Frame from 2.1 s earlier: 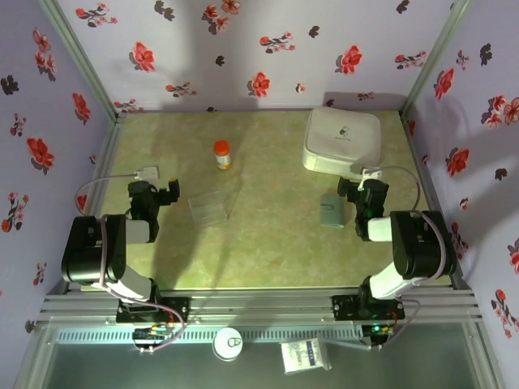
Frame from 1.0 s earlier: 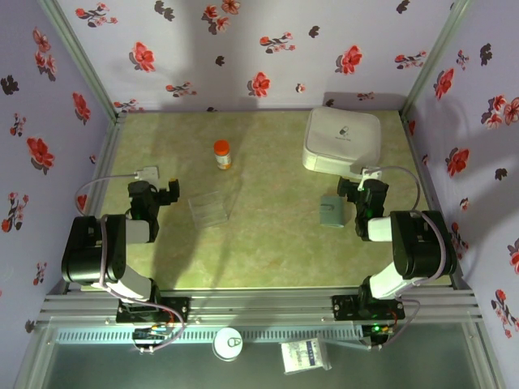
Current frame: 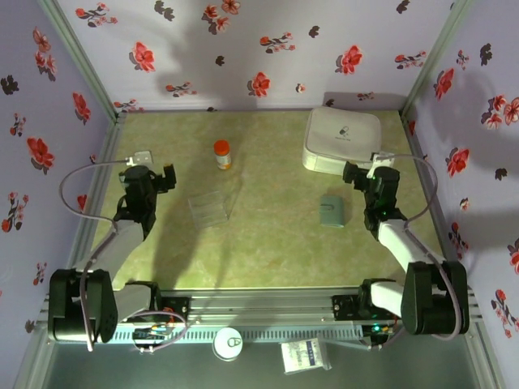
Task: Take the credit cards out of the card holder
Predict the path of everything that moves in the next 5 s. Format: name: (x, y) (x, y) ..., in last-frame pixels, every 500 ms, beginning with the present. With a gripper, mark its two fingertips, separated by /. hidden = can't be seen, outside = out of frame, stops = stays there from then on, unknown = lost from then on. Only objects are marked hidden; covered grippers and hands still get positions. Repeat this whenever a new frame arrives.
clear plastic tray: (208, 209) (208, 209) (208, 209) (208, 209) (209, 208) (211, 204) (217, 198) (224, 192) (238, 185) (255, 179) (261, 177)
robot's left gripper: (132, 168)/(162, 163) (151, 190)/(178, 180) (180, 205)/(195, 198) (184, 213)/(191, 210) (189, 211)/(192, 210) (191, 208)/(191, 208) (190, 208)/(191, 208) (204, 199)/(204, 199) (242, 179)/(242, 179) (246, 175)/(246, 175) (245, 175)/(247, 175)
robot's right gripper: (356, 161)/(385, 166) (329, 166)/(355, 172) (302, 181)/(325, 187) (295, 185)/(319, 190) (295, 186)/(319, 190) (296, 186)/(321, 191) (297, 186)/(321, 191) (297, 186)/(321, 191) (301, 188)/(327, 192) (308, 191)/(335, 193) (309, 191)/(337, 194)

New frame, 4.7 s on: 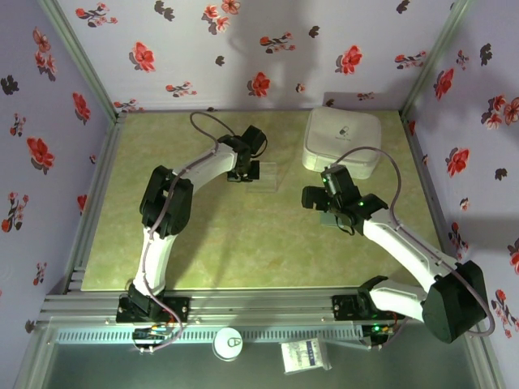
green card holder: (332, 211) (332, 211) (332, 211) (332, 211) (332, 211) (330, 211) (326, 212) (324, 216) (337, 228) stops
robot's left gripper: (246, 174)/(246, 174) (245, 175)/(247, 175) (243, 171)/(246, 171) (235, 181)/(238, 181) (223, 190)/(227, 190) (216, 200)/(220, 200) (213, 202)/(217, 203) (212, 204)/(217, 204) (209, 210)/(215, 209) (212, 212)/(218, 211) (214, 211)/(220, 210)
robot's right gripper: (309, 191)/(337, 193) (310, 192)/(337, 194) (310, 193)/(338, 195) (320, 199)/(349, 203) (323, 206)/(351, 210) (314, 198)/(341, 200) (297, 196)/(323, 196) (284, 208)/(309, 204) (291, 228)/(318, 225) (313, 215)/(342, 218) (321, 222)/(349, 226)

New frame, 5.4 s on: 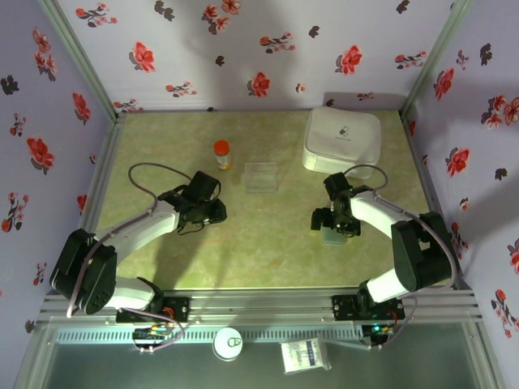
green card holder: (334, 228) (333, 228) (321, 228) (282, 227) (264, 227) (257, 227) stops
robot's left gripper: (215, 210)/(221, 209) (216, 212)/(222, 211) (216, 214)/(222, 213) (213, 219)/(218, 218) (207, 224)/(213, 222) (215, 224)/(221, 222) (229, 218)/(231, 217) (231, 218)/(232, 218) (233, 219)/(233, 219) (243, 220)/(243, 220) (247, 222)/(247, 222)
robot's right gripper: (318, 225)/(345, 228) (319, 226)/(342, 228) (310, 226)/(331, 227) (270, 225)/(291, 224) (243, 227)/(264, 225) (243, 222)/(268, 221) (251, 218)/(266, 216) (255, 224)/(264, 222) (255, 223)/(263, 222) stops

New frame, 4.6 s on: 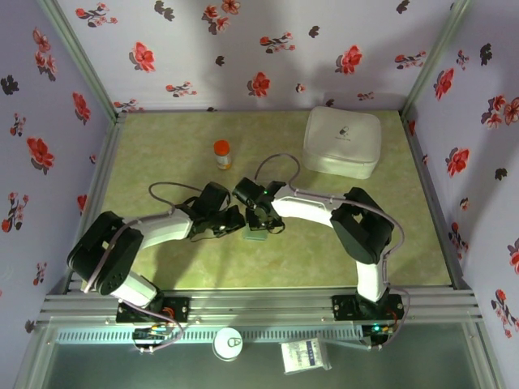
robot's left gripper: (244, 220)/(244, 220) (247, 222)/(247, 222) (248, 222)/(248, 222) (249, 222)/(249, 222) (251, 228)/(251, 228) (242, 233)/(242, 233) (245, 237)/(245, 237) (251, 233)/(251, 233) (243, 230)/(244, 230) (245, 227)/(245, 226) (255, 222)/(255, 222)
robot's right gripper: (257, 222)/(262, 222) (260, 221)/(260, 221) (266, 220)/(266, 220) (274, 220)/(276, 220) (260, 218)/(267, 218) (258, 223)/(268, 223) (257, 223)/(269, 223) (258, 223)/(269, 223) (260, 223)/(269, 223) (264, 223)/(268, 223) (266, 222)/(267, 222)

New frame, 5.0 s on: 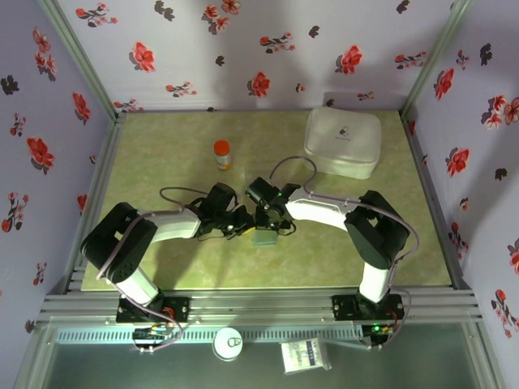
robot's left gripper: (255, 222)/(255, 222) (261, 222)/(261, 222) (260, 223)/(260, 223) (260, 223)/(260, 223) (260, 222)/(260, 222) (258, 223)/(259, 222) (257, 223)/(258, 222) (257, 223)/(259, 222) (256, 222)/(258, 221) (234, 214)/(236, 213) (226, 219)/(228, 218)
robot's right gripper: (266, 222)/(267, 222) (267, 222)/(267, 222) (269, 221)/(269, 221) (274, 221)/(274, 221) (290, 223)/(291, 223) (285, 219)/(293, 220) (278, 222)/(286, 223) (276, 223)/(281, 224) (276, 222)/(277, 222) (276, 210)/(276, 210) (272, 208)/(273, 208)

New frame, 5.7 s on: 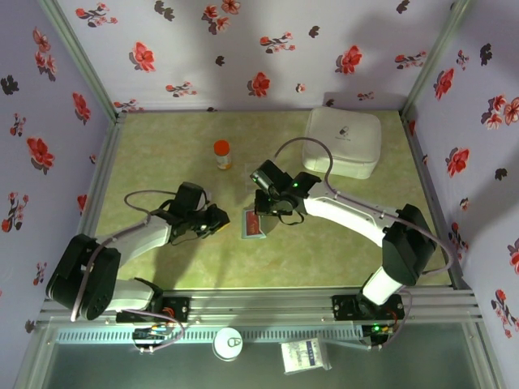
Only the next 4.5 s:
green card holder: (255, 223) (262, 224) (270, 225) (264, 225) (259, 227) stops
robot's left gripper: (226, 219)/(228, 217) (238, 221)/(238, 220) (248, 218)/(248, 218) (246, 222)/(246, 222) (236, 226)/(236, 226) (236, 227)/(236, 227) (236, 228)/(236, 228) (236, 227)/(236, 227) (236, 228)/(236, 228) (232, 230)/(232, 230)
robot's right gripper: (262, 204)/(263, 204) (283, 209)/(283, 209) (297, 217)/(298, 217) (291, 218)/(292, 218) (287, 220)/(288, 220) (288, 222)/(289, 222) (288, 221)/(289, 221) (295, 222)/(302, 222) (295, 224)/(304, 224) (293, 219)/(302, 218)

